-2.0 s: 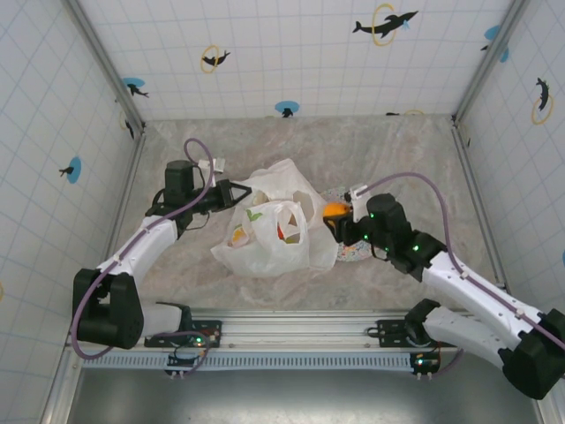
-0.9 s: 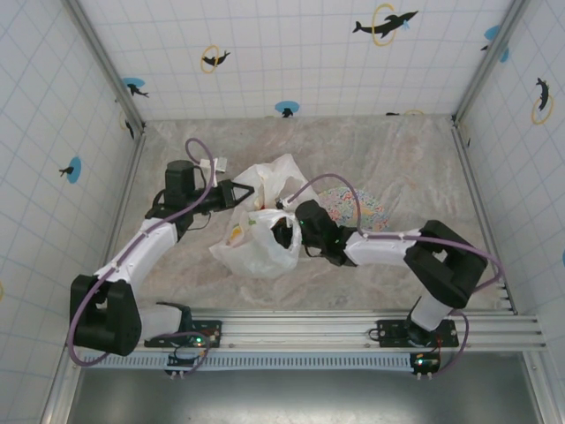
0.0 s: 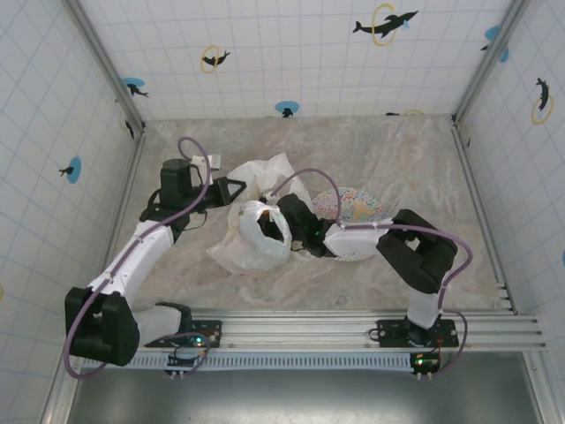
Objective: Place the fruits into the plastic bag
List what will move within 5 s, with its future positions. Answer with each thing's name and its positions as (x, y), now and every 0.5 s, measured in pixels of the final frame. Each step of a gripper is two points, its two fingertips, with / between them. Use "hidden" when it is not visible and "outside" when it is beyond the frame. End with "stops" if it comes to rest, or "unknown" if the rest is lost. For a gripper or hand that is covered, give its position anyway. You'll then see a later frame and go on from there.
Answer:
orange: (266, 219) hidden (269, 215) (278, 213) (289, 214) (290, 215) (290, 215) (289, 216) (289, 216) (289, 216) (285, 212)
white plastic bag: (260, 216) (261, 217) (261, 218) (266, 219) (270, 220) (271, 220) (273, 220) (275, 220) (275, 220) (275, 220) (269, 211)
red-orange fruit: hidden hidden (271, 230) (276, 230) (279, 233) (281, 238) (283, 234) (286, 231) (286, 231) (286, 231) (279, 228)
robot's left gripper: (245, 185)/(245, 185) (243, 184)/(243, 184) (233, 181)/(233, 181) (235, 183)/(235, 183) (237, 185)/(237, 185) (237, 183)/(237, 183) (237, 183)/(237, 183) (238, 184)/(238, 184) (238, 184)/(238, 184) (238, 184)/(238, 184) (237, 179)/(237, 179)
robot's right gripper: (240, 229)/(260, 219) (245, 227)/(267, 215) (267, 222)/(291, 208) (284, 224)/(306, 205) (287, 230)/(303, 215) (294, 246)/(311, 228) (301, 227)/(320, 208) (306, 211)/(327, 188) (323, 221)/(345, 204) (324, 239)/(333, 236) (309, 215)/(309, 215)

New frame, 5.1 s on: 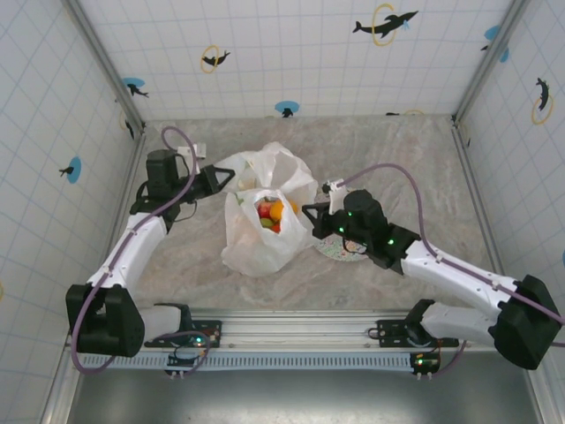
orange: (283, 211) (271, 175) (260, 174) (272, 191) (274, 186) stops
white plastic bag: (267, 208) (253, 170) (253, 168) (265, 184) (275, 185) stops
green fruit: (265, 226) (261, 215) (257, 214) (275, 209) (282, 201) stops
red apple: (267, 210) hidden hidden hidden (292, 185) stops
red-orange fruit: (276, 227) (268, 198) (264, 199) hidden hidden hidden hidden hidden hidden hidden hidden
robot's left gripper: (234, 173)/(234, 173) (220, 147)/(220, 147) (222, 145)/(222, 145) (236, 163)/(236, 163) (230, 168)/(236, 162) (188, 160)/(209, 151) (173, 211)/(197, 195) (154, 227)/(180, 210) (158, 226)/(187, 215) stops
robot's right gripper: (304, 208)/(304, 208) (280, 174)/(280, 174) (280, 165)/(280, 165) (295, 160)/(295, 160) (305, 159)/(313, 160) (335, 145)/(359, 145) (371, 194)/(405, 198) (393, 223)/(425, 231) (396, 227)/(428, 233) (395, 221)/(427, 227) (393, 218)/(423, 223)

